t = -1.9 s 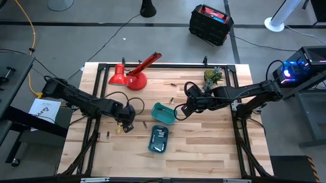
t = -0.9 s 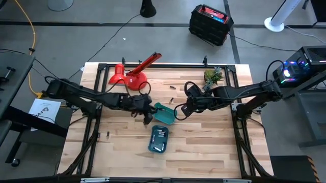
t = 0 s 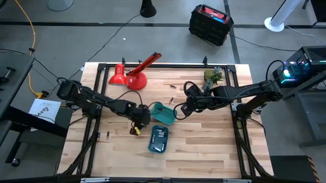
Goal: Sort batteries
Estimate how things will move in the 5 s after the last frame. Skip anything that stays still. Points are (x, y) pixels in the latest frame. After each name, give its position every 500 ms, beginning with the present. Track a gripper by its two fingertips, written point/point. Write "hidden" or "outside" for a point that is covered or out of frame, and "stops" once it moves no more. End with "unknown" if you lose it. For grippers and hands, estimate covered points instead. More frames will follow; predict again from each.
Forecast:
black battery: (145, 125) hidden hidden (163, 112) stops
robot's left gripper: (146, 122)/(145, 127) (143, 128)/(143, 128) (157, 114)/(157, 115) (161, 107)/(162, 112) (146, 105)/(146, 110) (145, 108)/(146, 113) (136, 100)/(136, 105) (121, 114)/(124, 118) (107, 129)/(112, 131) (107, 134)/(112, 136) (106, 134)/(111, 134)
robot's right gripper: (187, 99)/(187, 99) (187, 99)/(187, 99) (187, 99)/(187, 99) (188, 96)/(190, 92) (188, 103)/(189, 98) (188, 106)/(188, 103) (174, 114)/(174, 113) (166, 114)/(168, 109) (166, 115)/(168, 109) (166, 116)/(168, 110) (166, 118)/(168, 113)

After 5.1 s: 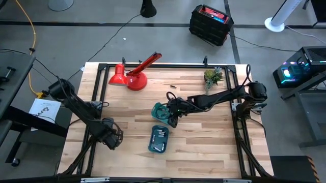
black battery: hidden hidden (99, 136) hidden hidden hidden hidden hidden hidden hidden (165, 112)
robot's left gripper: (107, 134)/(111, 134) (132, 126)/(132, 126) (161, 111)/(161, 111) (148, 110)/(151, 115) (100, 132)/(104, 135) (101, 137)/(104, 140) (97, 137)/(101, 140) (96, 136)/(100, 139) (104, 139)/(106, 140) (136, 124)/(137, 124) (164, 112)/(164, 113)
robot's right gripper: (166, 118)/(168, 113) (165, 118)/(168, 112) (173, 96)/(176, 91) (175, 96)/(178, 91) (172, 102)/(175, 96) (171, 102)/(174, 96) (170, 101)/(174, 96) (170, 101)/(173, 96) (170, 101)/(174, 96) (170, 102)/(173, 96) (173, 98)/(175, 93)

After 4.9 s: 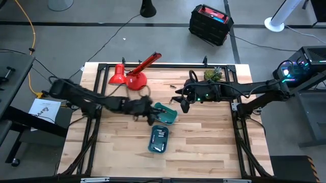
black battery: (173, 87) (173, 87) hidden hidden hidden hidden hidden hidden (169, 118) stops
robot's left gripper: (159, 112)/(159, 112) (162, 110)/(164, 116) (143, 103)/(145, 108) (140, 107)/(142, 111) (140, 110)/(143, 113) (141, 107)/(144, 112) stops
robot's right gripper: (172, 98)/(175, 93) (175, 93)/(179, 88) (173, 92)/(177, 90) (173, 87)/(177, 84) (172, 91)/(175, 89) (176, 97)/(176, 97) (167, 119)/(169, 117) (165, 103)/(168, 98) (171, 96)/(172, 94) (172, 99)/(172, 99) (175, 101)/(175, 101)

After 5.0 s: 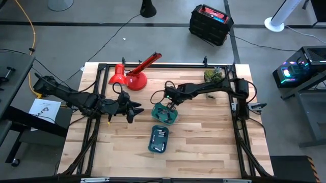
black battery: (211, 97) (211, 97) (211, 97) (211, 97) hidden hidden hidden hidden hidden hidden (161, 111)
robot's right gripper: (175, 101)/(175, 101) (169, 103)/(171, 100) (170, 105)/(173, 101) (173, 96)/(173, 96) (164, 115)/(164, 113) (178, 105)/(182, 100) (210, 99)/(216, 97) (209, 100)/(214, 96) (204, 109)/(204, 108) (175, 111)/(176, 111) (163, 115)/(166, 111)

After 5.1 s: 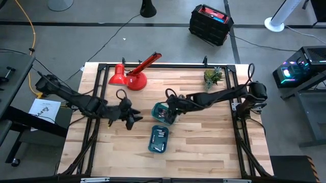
green tray: (165, 113) (165, 113) (165, 113) (172, 110) (176, 112) (176, 112) (177, 111) (179, 107) (179, 108) (178, 108) (178, 110)
blue tray with silver batteries: (158, 139) (158, 139) (158, 139) (158, 139) (158, 139) (158, 139) (155, 133) (152, 123) stops
black battery: (162, 112) (162, 112) (162, 112) hidden hidden (175, 110) (175, 110) hidden hidden hidden hidden
black battery: (158, 116) (158, 116) (158, 116) hidden (170, 110) (170, 110) (170, 110) hidden hidden hidden hidden
black battery: (165, 114) (165, 114) hidden hidden hidden (177, 113) (177, 113) hidden hidden hidden hidden
black battery: (161, 111) (162, 113) hidden hidden hidden (173, 111) (173, 111) hidden hidden hidden hidden
robot's left gripper: (141, 113)/(143, 117) (141, 134)/(142, 134) (141, 130)/(141, 130) (141, 129)/(141, 129) (143, 133)/(143, 133) (140, 135)/(140, 135) (144, 137)/(144, 137) (146, 131)/(146, 131) (140, 126)/(140, 126) (138, 122)/(138, 122) (140, 125)/(140, 125)
robot's right gripper: (165, 114)/(169, 108) (171, 114)/(171, 114) (167, 111)/(167, 111) (181, 111)/(181, 111) (186, 115)/(186, 115) (175, 147)/(175, 147) (161, 138)/(161, 138) (161, 124)/(161, 124) (171, 117)/(171, 117) (186, 110)/(186, 110) (178, 120)/(178, 120)

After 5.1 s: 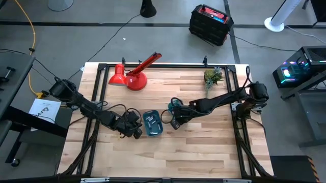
robot's left gripper: (141, 125)/(141, 125) (145, 119)/(145, 119) (146, 120)/(146, 120) (134, 114)/(134, 114) (132, 113)/(132, 113) (132, 112)/(132, 112) (132, 112)/(132, 112) (131, 117)/(131, 117) (128, 116)/(128, 116) (126, 114)/(126, 114) (126, 114)/(126, 114)
robot's right gripper: (176, 122)/(176, 122) (169, 123)/(169, 123) (172, 115)/(172, 115) (181, 98)/(181, 98) (190, 109)/(190, 109) (183, 105)/(183, 105) (191, 107)/(191, 107) (194, 109)/(194, 109) (200, 109)/(200, 109) (207, 100)/(207, 100) (206, 103)/(206, 103)

